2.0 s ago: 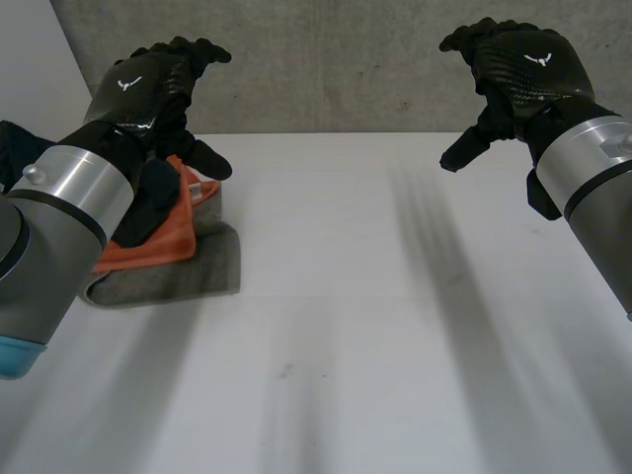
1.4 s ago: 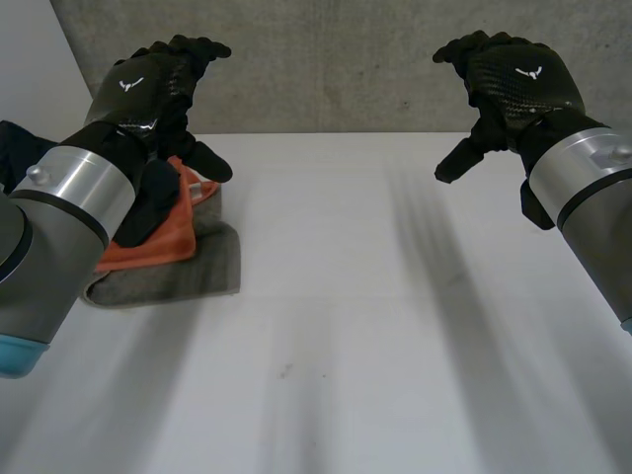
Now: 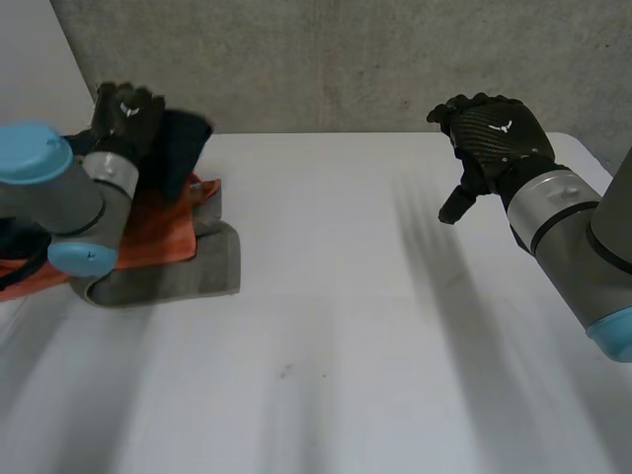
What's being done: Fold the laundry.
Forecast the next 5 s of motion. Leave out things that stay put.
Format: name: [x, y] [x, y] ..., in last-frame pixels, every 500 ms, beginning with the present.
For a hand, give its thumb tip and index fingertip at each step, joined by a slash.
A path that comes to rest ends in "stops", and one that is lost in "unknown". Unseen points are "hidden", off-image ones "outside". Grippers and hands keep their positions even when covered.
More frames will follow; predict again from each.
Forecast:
dark navy shorts: [109, 173] [353, 281] [359, 296] [354, 294] [377, 292] [405, 290] [432, 288] [439, 284] [445, 280] [449, 271] [451, 264]
left gloved robot hand: [161, 143]/[160, 100] [367, 275]/[394, 173] [245, 251]/[273, 154] [207, 270]/[232, 183] [208, 270]/[232, 185] [216, 268]/[240, 181] [224, 266]/[248, 178] [229, 272]/[254, 185] [238, 272]/[262, 188] [261, 249]/[277, 182] [283, 226]/[291, 173]
right gloved robot hand: [444, 217]/[430, 118] [474, 208]/[456, 107] [463, 273]/[426, 188] [402, 333]/[381, 286] [434, 314]/[414, 262] [485, 280]/[461, 215] [531, 250]/[504, 173] [469, 329]/[451, 259] [432, 371]/[420, 307] [470, 293]/[455, 234] [506, 218]/[488, 163]

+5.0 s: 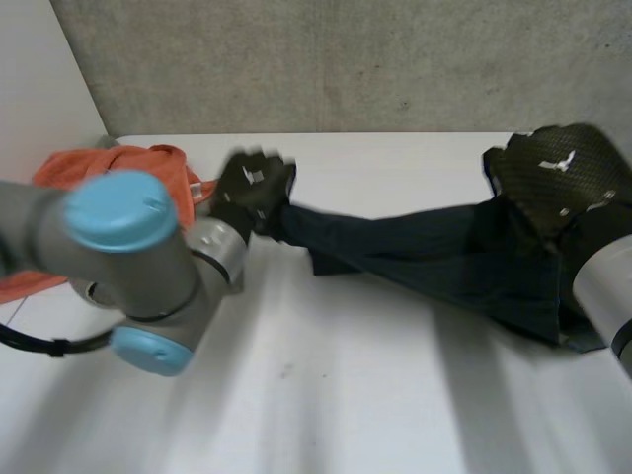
dark navy shorts: [452, 264] [414, 259] [376, 255] [362, 264] [361, 260] [358, 257] [357, 252] [355, 248] [370, 336] [400, 270] [396, 259]
left gloved robot hand: [283, 227]/[291, 176] [278, 188]/[290, 118] [272, 148]/[289, 60] [260, 178]/[278, 86] [282, 299]/[298, 230] [268, 326]/[282, 272] [257, 314]/[273, 266] [255, 314]/[274, 267] [244, 432]/[257, 403] [292, 206]/[310, 168] [302, 195]/[330, 133]
right gloved robot hand: [507, 219]/[489, 165] [484, 193]/[469, 123] [462, 167]/[450, 81] [470, 188]/[451, 95] [472, 321]/[449, 246] [471, 360]/[452, 297] [476, 339]/[456, 282] [487, 318]/[464, 269] [553, 397]/[501, 341] [533, 257]/[512, 219] [523, 225]/[511, 157]

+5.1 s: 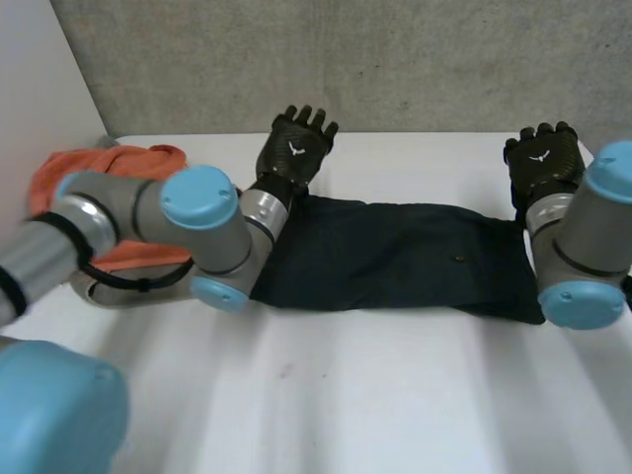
dark navy shorts: [395, 257] [395, 257] [471, 277] [464, 274] [482, 284] [478, 285] [468, 284] [444, 281] [416, 289] stops
left gloved robot hand: [304, 193]/[334, 126] [273, 249]/[314, 174] [273, 262]/[302, 166] [282, 230]/[305, 129] [338, 268]/[366, 172] [333, 283]/[363, 189] [325, 285]/[355, 189] [311, 273]/[340, 173] [306, 251]/[332, 151] [377, 304]/[392, 217] [346, 297]/[380, 208]
right gloved robot hand: [520, 219]/[511, 144] [502, 326]/[495, 254] [614, 275]/[592, 227] [353, 306]/[328, 270] [602, 252]/[570, 188] [616, 314]/[599, 245] [573, 319]/[555, 254] [454, 269]/[424, 214] [402, 294]/[351, 205] [468, 302]/[449, 231] [474, 320]/[460, 253]

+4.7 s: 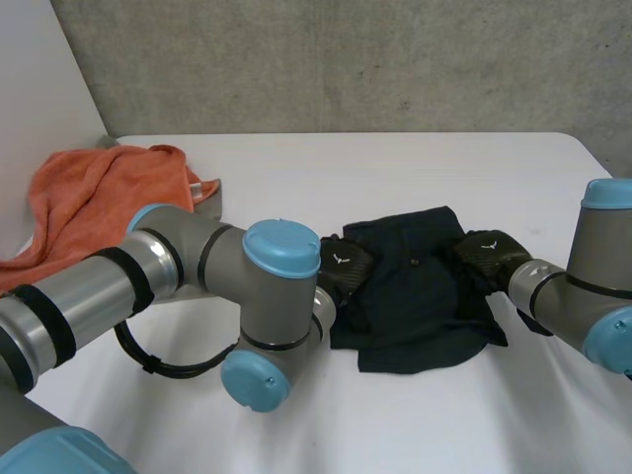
dark navy shorts: [414, 292] [414, 292] [410, 288] [425, 246] [507, 217] [585, 199] [589, 202] stops
left gloved robot hand: [361, 327]/[373, 259] [336, 277]/[384, 174] [331, 279]/[387, 171] [333, 274]/[389, 164] [337, 268]/[390, 158] [337, 261]/[386, 152] [284, 240]/[324, 136] [140, 217]/[159, 141] [160, 248]/[181, 198] [169, 250]/[185, 213] [166, 245]/[181, 199]
right gloved robot hand: [467, 301]/[449, 252] [479, 333]/[467, 253] [470, 329]/[451, 262] [486, 264]/[471, 211] outside outside outside [420, 315]/[384, 225] [439, 380]/[402, 289] [444, 378]/[409, 288] [448, 377]/[413, 286]

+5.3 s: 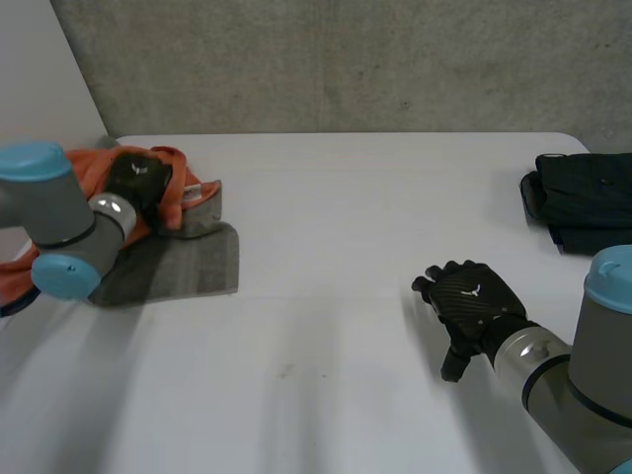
orange towel: [99, 207] [100, 209] [102, 211] [104, 212] [224, 264] [325, 303] [344, 289] [364, 275] [374, 265] [374, 262] [368, 263]
left gloved robot hand: [158, 223]/[167, 183] [160, 230]/[170, 193] [163, 236]/[173, 202] [165, 243]/[177, 212] [310, 268]/[328, 199] [409, 287]/[432, 188] [324, 280]/[349, 188] [239, 274]/[266, 188] [182, 272]/[207, 205] [175, 271]/[191, 228] [170, 260]/[183, 224]
right gloved robot hand: [449, 376]/[415, 285] [451, 377]/[417, 286] [453, 378]/[420, 287] [455, 378]/[423, 288] [488, 348]/[463, 259] [516, 317]/[498, 233] [528, 284]/[510, 220] [541, 250]/[521, 206] [550, 242]/[530, 194] [528, 290]/[507, 215] [483, 310]/[469, 251]

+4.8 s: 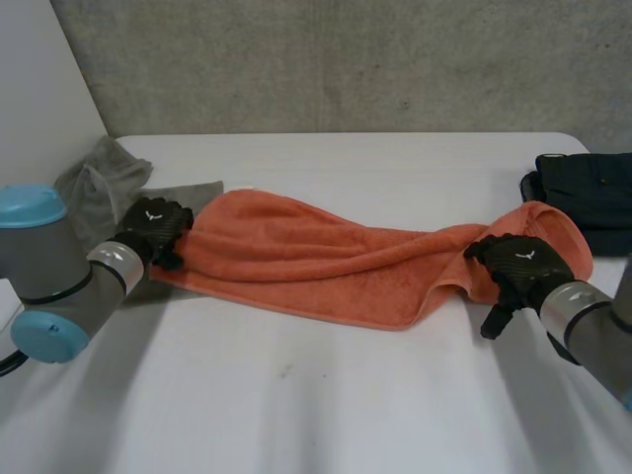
orange towel: [375, 263] [358, 266] [353, 281] [361, 287] [365, 287] [367, 280] [365, 262] [369, 173] [379, 205] [380, 242] [382, 247]
left gloved robot hand: [177, 264]/[188, 226] [160, 259]/[173, 223] [153, 270]/[164, 225] [194, 278]/[210, 221] [195, 304]/[216, 252] [192, 299]/[215, 251] [182, 246]/[203, 199] [157, 102]/[170, 79] [177, 192]/[189, 150] [168, 245]/[179, 193] [162, 248]/[172, 195]
right gloved robot hand: [488, 333]/[468, 253] [496, 280]/[483, 241] [556, 253]/[527, 208] [525, 263]/[502, 217] [521, 285]/[496, 240] [524, 282]/[499, 239] [537, 240]/[515, 202] [575, 110]/[560, 86] [525, 228]/[497, 190] [521, 309]/[511, 261] [528, 339]/[517, 287]

